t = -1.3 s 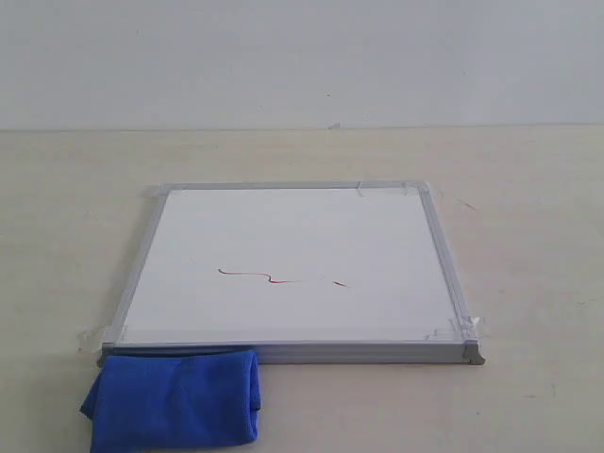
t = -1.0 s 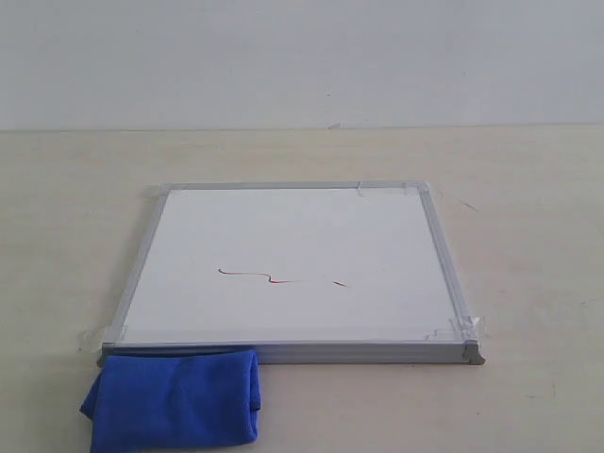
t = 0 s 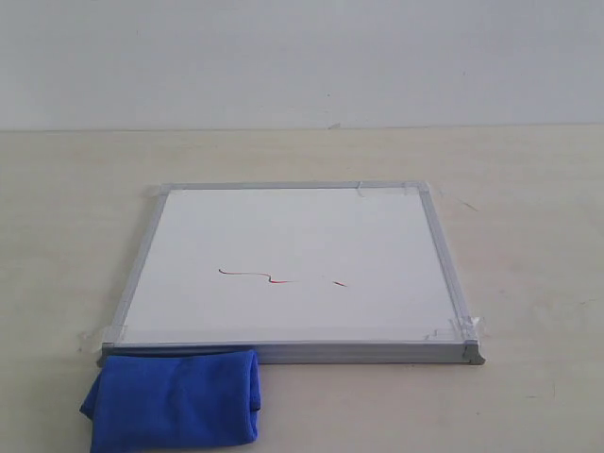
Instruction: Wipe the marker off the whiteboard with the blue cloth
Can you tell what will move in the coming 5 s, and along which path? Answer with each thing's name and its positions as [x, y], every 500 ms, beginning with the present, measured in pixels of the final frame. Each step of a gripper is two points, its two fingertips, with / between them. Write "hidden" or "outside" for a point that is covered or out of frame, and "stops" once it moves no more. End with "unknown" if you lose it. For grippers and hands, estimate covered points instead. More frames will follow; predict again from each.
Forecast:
robot's right gripper: outside outside outside outside outside [269, 307]/[290, 247] [176, 409]/[191, 333] outside/[201, 352] [155, 445]/[174, 344] outside/[159, 362] outside/[167, 372]

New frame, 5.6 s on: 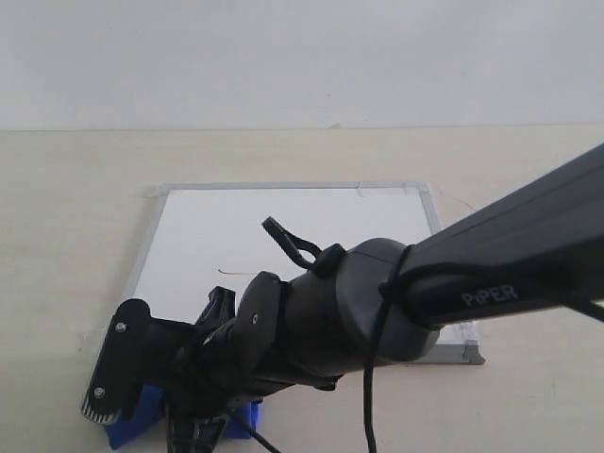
blue cloth: [177, 402] [246, 324] [315, 245] [242, 291] [240, 286] [243, 273] [240, 288] [242, 276] [245, 263] [247, 251] [255, 243]
robot's right gripper: [159, 419]/[162, 407] [181, 220]/[188, 210] [293, 247]/[299, 241] [248, 279]/[253, 274] [235, 297]/[241, 291] [221, 299]/[226, 292] [225, 307]/[230, 299] [218, 312]/[223, 305] [243, 257]/[249, 251] [231, 263]/[236, 257] [176, 287]/[182, 280]

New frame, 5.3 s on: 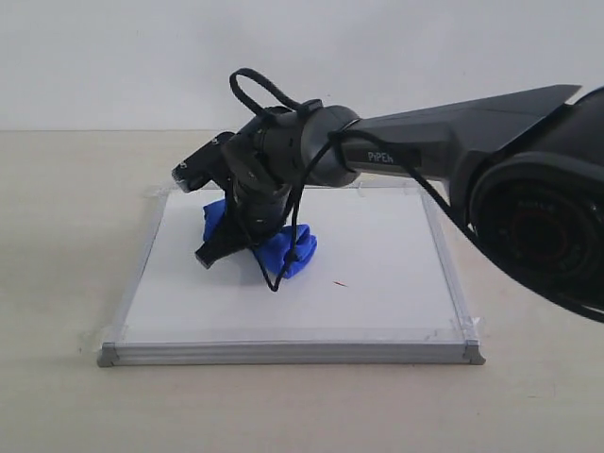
blue cloth: [260, 239] [198, 275] [363, 215] [491, 251] [487, 249] [483, 247] stops
robot's right gripper: [240, 247]/[246, 242] [188, 288]/[194, 282] [337, 215]/[343, 210] [459, 239]/[468, 237] [466, 229]/[475, 229] [458, 240]/[466, 239] [438, 243]/[493, 237] [464, 206]/[476, 204] [464, 221]/[464, 221] [485, 235]/[485, 235] [469, 238]/[469, 238]

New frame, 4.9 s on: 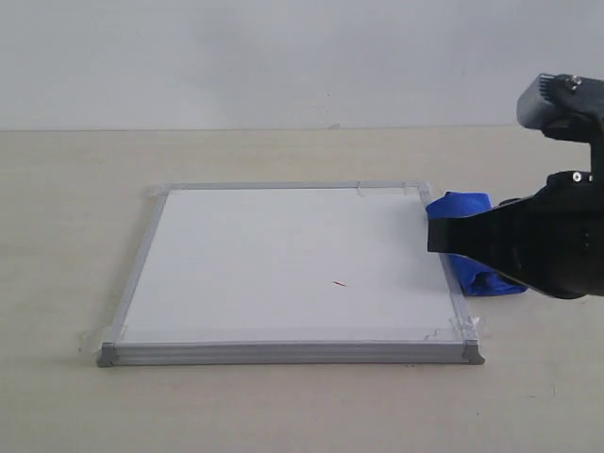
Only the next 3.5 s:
robot's right gripper: [466, 243]/[466, 243] [492, 213]/[492, 213] outside outside outside outside stops

